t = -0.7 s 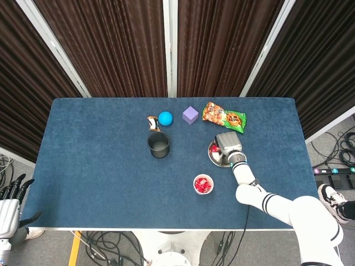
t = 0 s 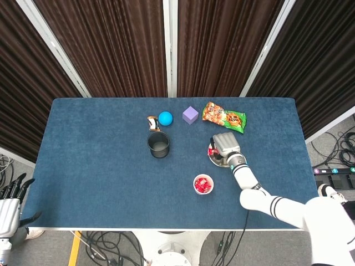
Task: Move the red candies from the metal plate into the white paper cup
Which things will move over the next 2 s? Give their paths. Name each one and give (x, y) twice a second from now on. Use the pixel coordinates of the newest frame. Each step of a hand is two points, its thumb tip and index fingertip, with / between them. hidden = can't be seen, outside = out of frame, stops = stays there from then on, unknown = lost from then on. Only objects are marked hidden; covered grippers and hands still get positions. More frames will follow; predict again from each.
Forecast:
red wrapped candy: (212, 151) (201, 176) (203, 181) stops
left robot hand: (41, 212)/(34, 179) (42, 211)/(35, 178) (42, 212)/(35, 179) (44, 209)/(37, 177) (46, 206)/(39, 173)
right robot hand: (215, 155)/(213, 148) (204, 178)/(199, 172) (206, 182)/(200, 176) (229, 177)/(222, 165) (261, 170)/(257, 153)

